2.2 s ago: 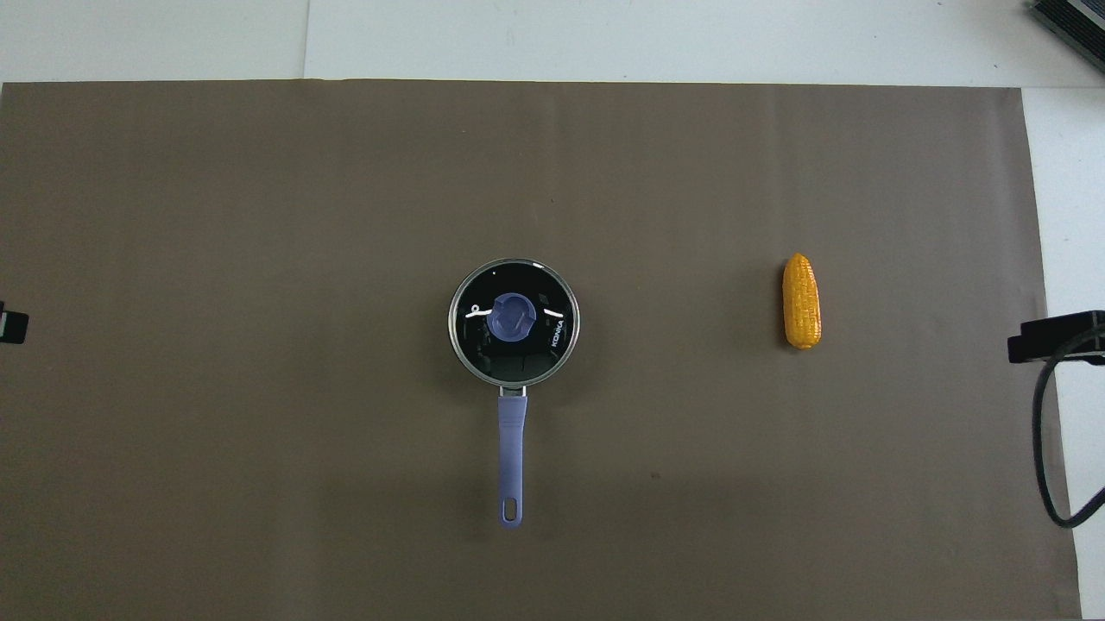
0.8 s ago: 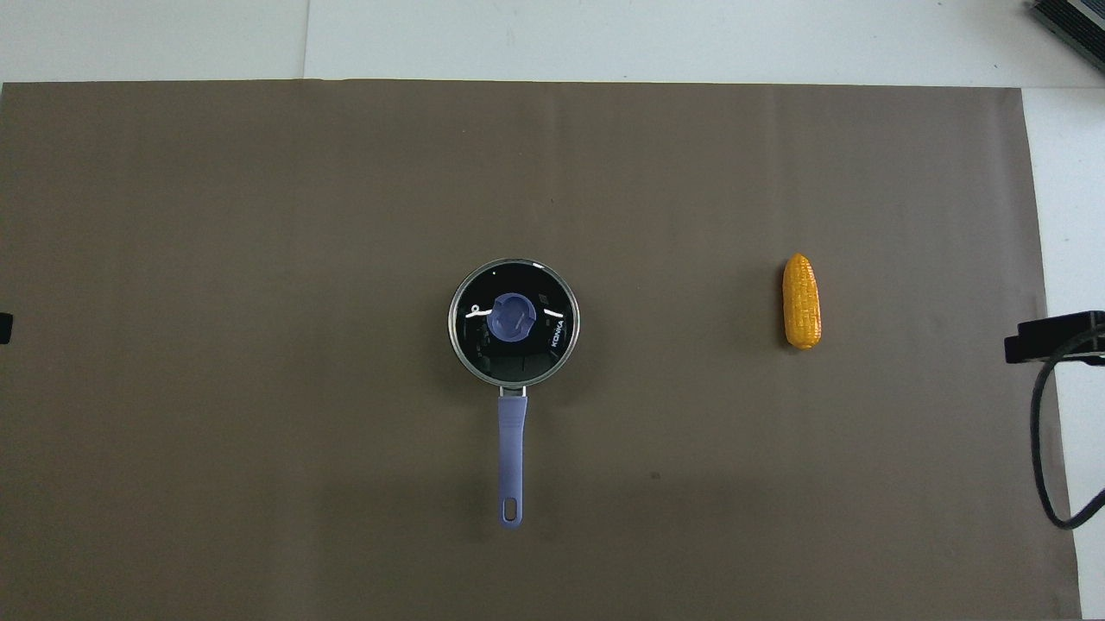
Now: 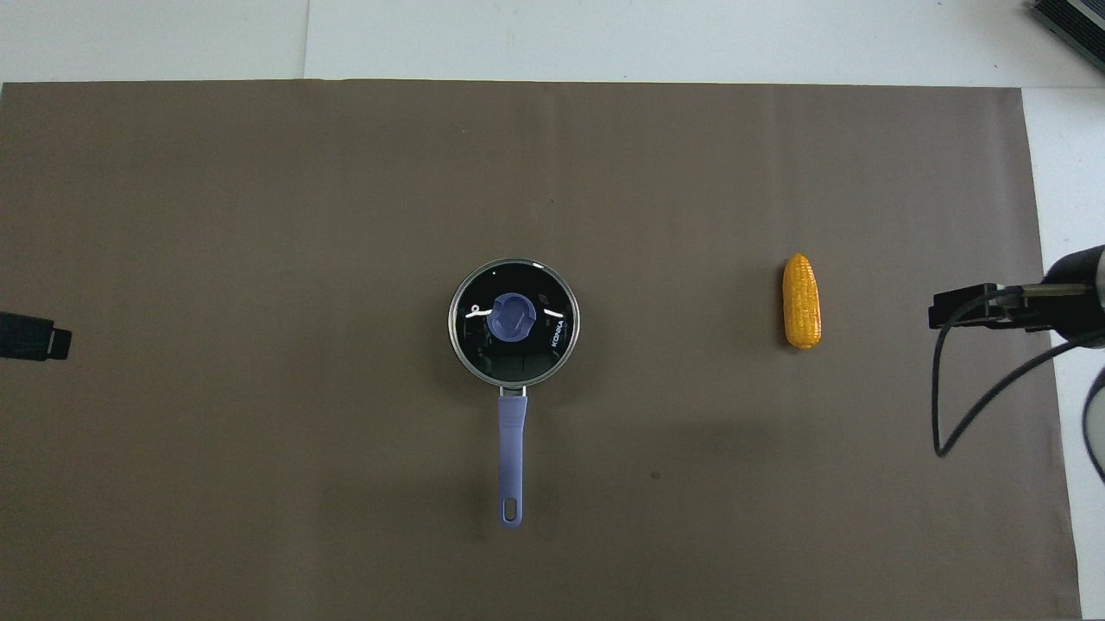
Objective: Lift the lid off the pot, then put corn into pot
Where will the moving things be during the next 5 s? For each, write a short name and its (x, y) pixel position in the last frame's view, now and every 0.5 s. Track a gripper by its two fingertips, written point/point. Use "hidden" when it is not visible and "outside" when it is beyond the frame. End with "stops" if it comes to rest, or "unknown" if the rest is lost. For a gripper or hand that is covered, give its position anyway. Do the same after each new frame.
glass lid with blue knob: (513, 323) (513, 323) (513, 323) (513, 323) (513, 323) (513, 323) (513, 322) (511, 319) (509, 319) (496, 315) (432, 304)
yellow corn cob: (801, 302) (801, 302) (801, 302) (801, 302) (798, 300) (795, 296) (813, 286) (815, 286) (822, 285) (820, 285) (789, 289)
robot's left gripper: (52, 344)/outside (200, 328)/(94, 315) (378, 338)/(285, 330) (490, 338)/(407, 333) (545, 324)/(472, 321) (545, 314)/(476, 311) (543, 314)/(478, 312) (525, 310)/(487, 307) (523, 310)/(488, 308) (504, 302)/(471, 300) (409, 282)/(374, 279)
robot's right gripper: (1030, 321)/(938, 318) (896, 257)/(824, 259) (845, 272)/(783, 276) (834, 283)/(775, 286) (808, 293)/(777, 295) (811, 286)/(785, 288) (825, 278)/(797, 280) (825, 279)/(797, 281) (834, 274)/(805, 276) (832, 276)/(802, 279) (778, 287)/(748, 289)

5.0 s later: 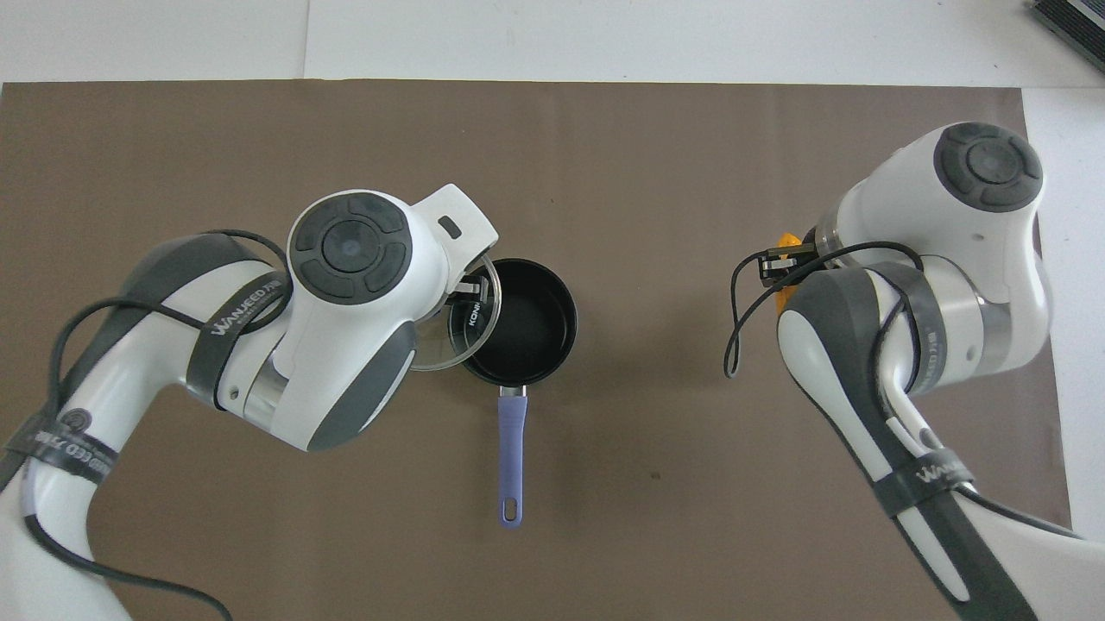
glass lid with blue knob: (437, 305) (353, 286) (226, 290) (201, 296) (215, 301) (222, 304) (226, 313) stops
yellow corn cob: (794, 288) (699, 309) (554, 325) (518, 322) (514, 319) (514, 318) (514, 321) stops
robot's left gripper: (416, 283)/(380, 281) (320, 269)/(287, 266) (224, 285)/(194, 279) (214, 293)/(185, 287) (227, 294)/(200, 289) (233, 302)/(206, 297) (238, 312)/(209, 306) (237, 310)/(177, 298) (160, 298)/(77, 281) (63, 302)/outside (59, 308)/outside
robot's right gripper: (784, 286)/(754, 287) (650, 320)/(621, 320) (552, 325)/(523, 323) (529, 319)/(502, 315) (527, 317)/(500, 314) (529, 315)/(502, 312) (529, 321)/(503, 317) (529, 323)/(503, 320) (533, 327)/(507, 324) (540, 328)/(496, 322) (545, 325)/(485, 317)

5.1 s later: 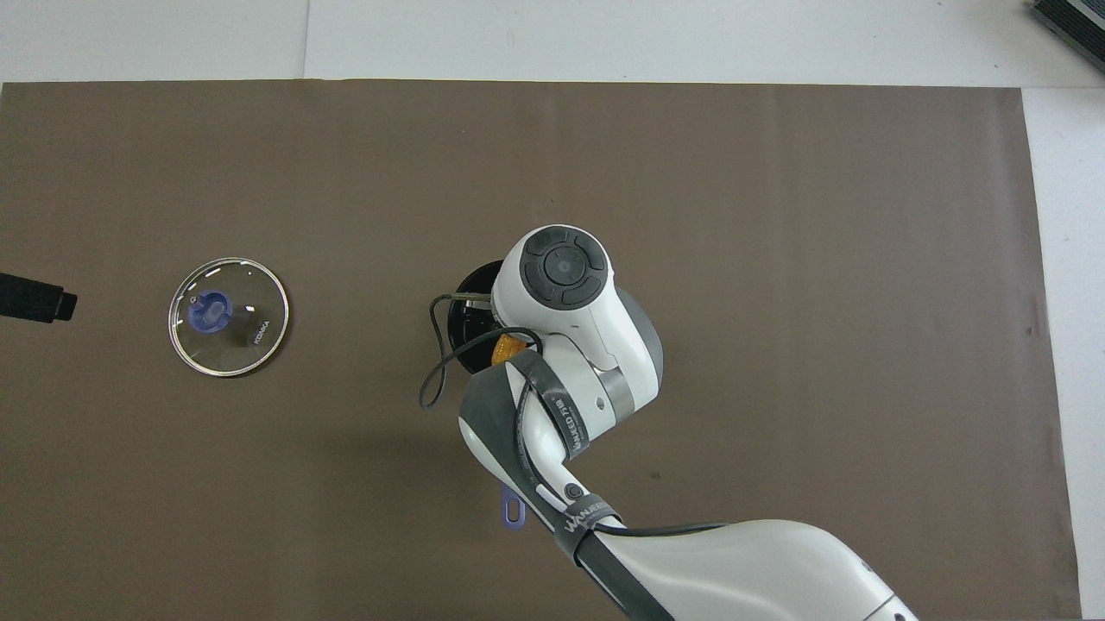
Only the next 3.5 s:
robot's right gripper: (548, 324)/(485, 316) (629, 294)/(556, 281) (785, 275)/(703, 269) (952, 293)/(862, 288) (1038, 313)/(944, 307) (1069, 311)/(972, 312) outside/(1002, 309) (1103, 306)/(1001, 310)

